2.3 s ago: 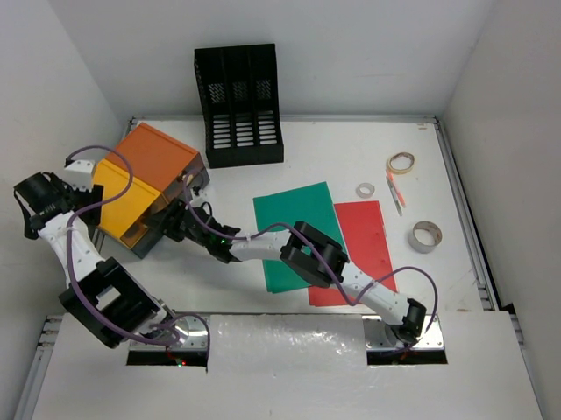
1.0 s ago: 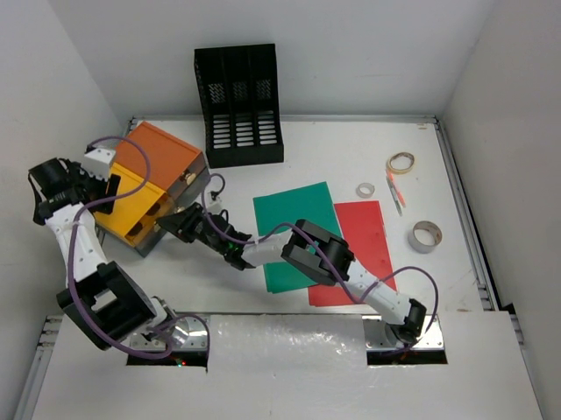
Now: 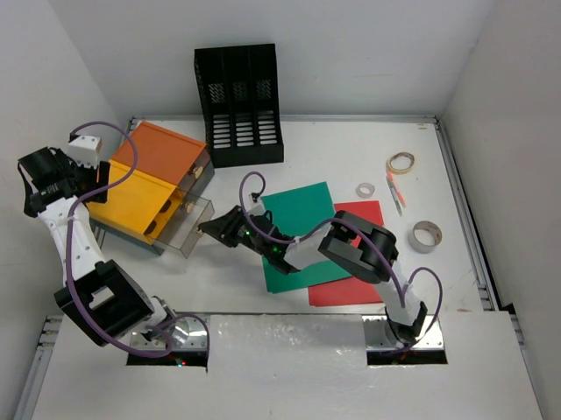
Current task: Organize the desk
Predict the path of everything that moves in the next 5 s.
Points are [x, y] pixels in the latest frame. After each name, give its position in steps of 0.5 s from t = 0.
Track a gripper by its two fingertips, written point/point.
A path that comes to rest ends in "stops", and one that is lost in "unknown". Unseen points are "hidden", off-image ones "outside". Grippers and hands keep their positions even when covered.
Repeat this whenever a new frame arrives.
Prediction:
orange pen: [396, 189] [396, 189] hidden hidden [396, 189] [397, 188] [400, 187] [398, 189] [333, 164] [239, 152] [182, 169]
beige masking tape roll: [401, 163] [401, 163] [401, 163] [401, 163] [401, 163] [401, 163] [408, 161] [426, 155] stops
robot's left gripper: [81, 182]/[105, 187] [80, 181]/[105, 186] [94, 183]/[119, 189] [112, 178]/[136, 187] [113, 179]/[138, 189] [114, 180]/[139, 190] [114, 181]/[139, 191] [116, 181]/[141, 191] [116, 182]/[141, 192] [109, 185]/[135, 192] [97, 184]/[125, 191]
robot's right gripper: [203, 224]/[206, 226] [218, 218]/[231, 224] [314, 164]/[325, 163] [399, 175]/[403, 176] [402, 192]/[407, 192] [400, 196]/[406, 195] [404, 197]/[406, 197] [401, 201]/[402, 201] [379, 165]/[380, 165] [228, 175]/[228, 174] [201, 184]/[202, 183]

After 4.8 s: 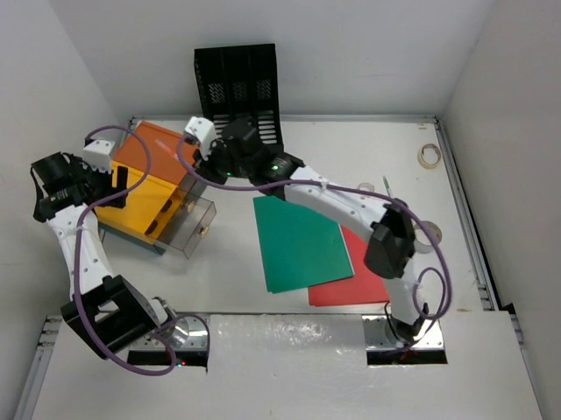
orange pen: [174, 155] [193, 186] [195, 188] [197, 191] [203, 182] [218, 178] [221, 184] [209, 190] [194, 192] [185, 196] [188, 205]
robot's left gripper: [100, 185]/[127, 191] [101, 183]/[128, 189] [144, 187]/[162, 210] [153, 181]/[166, 212] [125, 126]/[147, 143] [156, 133]/[172, 160] [173, 162]/[169, 193] [185, 176]/[179, 206] [182, 183]/[180, 198] [184, 192]/[180, 208] [184, 199]/[183, 205]
robot's right gripper: [196, 171]/[197, 171] [209, 200]/[210, 199] [225, 214]/[225, 213] [210, 206]/[211, 205] [213, 198]/[213, 198] [228, 190]/[229, 189] [232, 201]/[232, 201] [208, 203]/[208, 203] [194, 212]/[194, 211] [193, 215]/[194, 215] [193, 226]/[194, 226]

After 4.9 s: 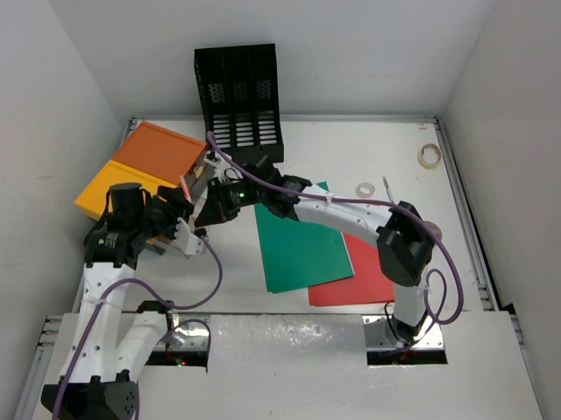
orange pen: [189, 204] [186, 208] [183, 206] [185, 187] [189, 179] [181, 189] [180, 192] [180, 192] [181, 205] [177, 218] [174, 226]
robot's left gripper: [184, 191]/[181, 208] [184, 205]/[184, 207] [182, 213]/[182, 215] [177, 203]/[176, 205] [166, 190]/[166, 192] [154, 172]/[154, 174] [135, 163]/[136, 165] [122, 166]/[123, 167] [110, 165]/[112, 166] stops
robot's right gripper: [196, 223]/[197, 223] [191, 229]/[191, 228] [190, 224]/[190, 224] [197, 213]/[198, 213] [193, 196]/[194, 196] [186, 211]/[187, 211] [187, 213]/[188, 213] [197, 209]/[197, 209] [201, 207]/[201, 207] [201, 208]/[201, 207] [204, 211]/[204, 210]

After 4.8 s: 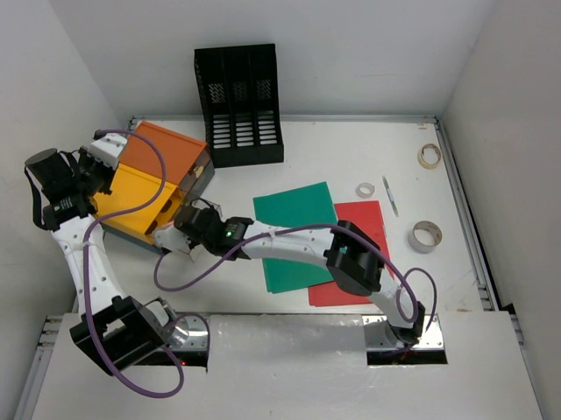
orange pen: [174, 226] hidden hidden hidden [191, 239] stops
grey-green pen: [391, 196] [391, 196] [391, 196] [391, 196] [391, 196] [391, 196] [391, 196] [390, 196] [388, 184] hidden [173, 197]
robot's left gripper: [113, 162]/[115, 163] [112, 161]/[114, 163] [110, 164]/[112, 165] [102, 194]/[103, 194] [102, 191]/[104, 192] [103, 189]/[104, 189] stops
robot's right gripper: [206, 210]/[206, 209] [201, 213]/[198, 207] [195, 223]/[188, 205] [184, 217]/[179, 198] [187, 217]/[189, 193] [266, 162]/[290, 141] [371, 159]/[389, 159] [381, 194]/[396, 195] [395, 196]/[396, 196] [336, 141]/[337, 141] [193, 190]/[193, 190]

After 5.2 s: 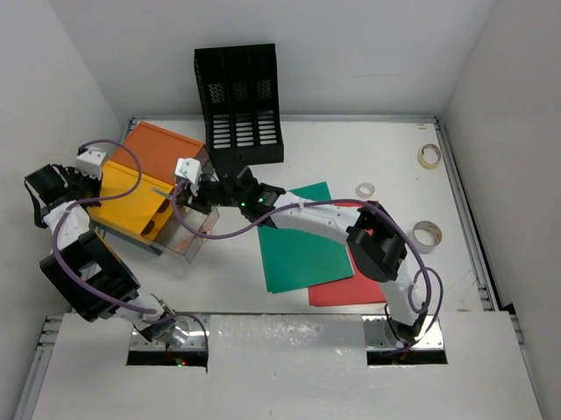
small clear drawer: [185, 228] [185, 228] [185, 228] [185, 228] [176, 224] [154, 214] [149, 211] stops
wide clear drawer: [170, 205] [170, 205] [170, 205] [170, 205] [170, 205] [170, 205] [170, 205] [170, 205] [169, 204] [167, 202] [187, 212]
orange pen: [188, 239] [188, 239] [188, 239] [188, 239] [179, 234] [159, 221] [154, 218] stops
grey-green pen: [173, 197] [176, 205] [181, 214] [183, 215] [183, 215] hidden hidden hidden hidden hidden hidden
robot's right gripper: [176, 200]/[176, 199] [178, 208]/[179, 206] [184, 216]/[188, 198] [202, 205]/[202, 204] [208, 232]/[208, 231] [173, 213]/[174, 212] [171, 207]/[171, 206] [182, 212]/[196, 201] [179, 208]/[188, 200] [182, 208]/[188, 201] [204, 219]/[210, 211]

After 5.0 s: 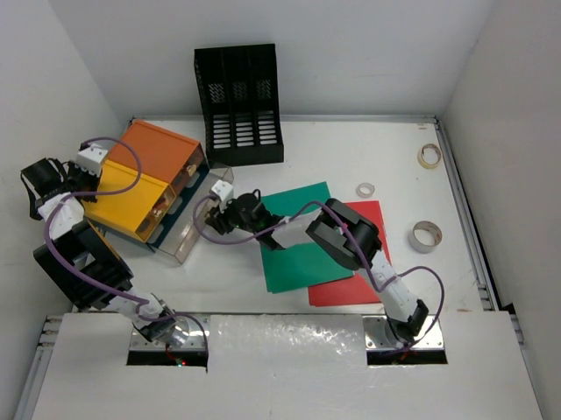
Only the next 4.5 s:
beige masking tape roll: [429, 156] [429, 156] [429, 156] [429, 156] [429, 156] [431, 155] [362, 145] [285, 135] [208, 170] [199, 174]
robot's left gripper: [100, 181]/[102, 182] [98, 180]/[102, 182] [92, 178]/[102, 182] [94, 181]/[106, 185] [114, 180]/[127, 184] [121, 185]/[134, 189] [120, 188]/[133, 192] [128, 191]/[142, 196] [117, 191]/[133, 194] [118, 192]/[133, 194]
robot's right gripper: [207, 220]/[213, 212] [216, 234]/[229, 214] [281, 154]/[308, 141] [389, 128]/[407, 129] [407, 147]/[428, 144] [420, 156]/[432, 155] [413, 160]/[414, 160] [317, 135]/[318, 135] [206, 183]/[206, 183] [197, 188]/[197, 187]

